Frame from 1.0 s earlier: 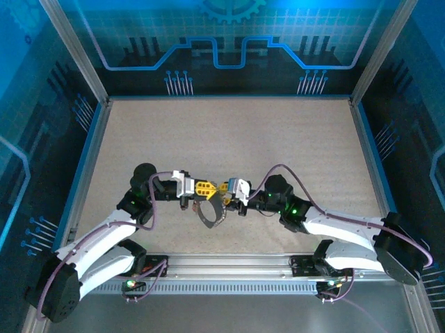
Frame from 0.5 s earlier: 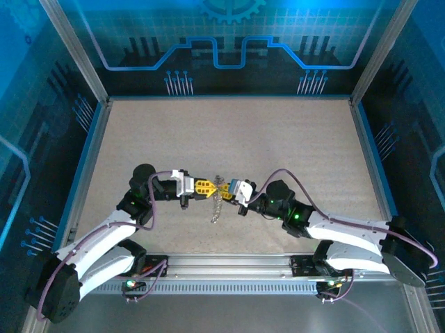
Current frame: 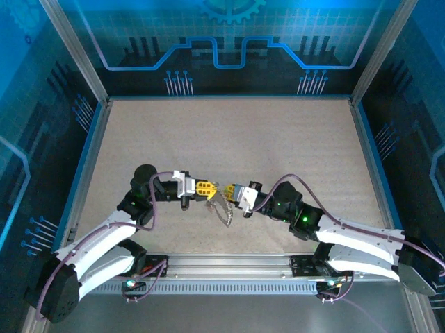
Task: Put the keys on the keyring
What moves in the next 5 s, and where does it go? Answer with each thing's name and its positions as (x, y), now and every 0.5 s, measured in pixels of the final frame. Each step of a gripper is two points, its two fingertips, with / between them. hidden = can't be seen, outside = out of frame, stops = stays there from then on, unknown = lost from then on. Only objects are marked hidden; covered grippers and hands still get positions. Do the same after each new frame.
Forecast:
large metal keyring with tagged keys: (220, 205) (233, 205) (220, 200) (225, 189) (231, 178) (243, 171) (234, 168) (215, 153) (217, 157) (224, 164) (230, 167)
robot's left gripper: (216, 189)/(216, 190) (216, 193)/(216, 193) (215, 186)/(215, 192) (210, 172)/(213, 184) (152, 146)/(178, 152) (141, 150)/(168, 150) (133, 151)/(160, 149) stops
robot's right gripper: (225, 190)/(225, 189) (232, 187)/(233, 186) (228, 182)/(228, 181) (232, 173)/(232, 172) (242, 156)/(242, 155) (255, 148)/(255, 147) (248, 143)/(248, 143) (222, 130)/(222, 129) (220, 140)/(220, 140) (238, 161)/(238, 160) (257, 172)/(257, 172)

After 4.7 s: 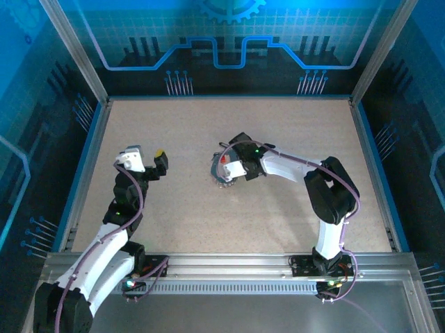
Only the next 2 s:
large metal keyring with tagged keys: (227, 167) (232, 168) (236, 168) stops
robot's left gripper: (132, 153)/(159, 150) (134, 154)/(160, 151) (136, 158)/(162, 156) (143, 158)/(168, 157) (148, 159)/(172, 161)
robot's right gripper: (248, 166)/(247, 166) (261, 174)/(260, 172) (271, 175)/(271, 170) (286, 154)/(310, 141) (287, 166)/(311, 161)

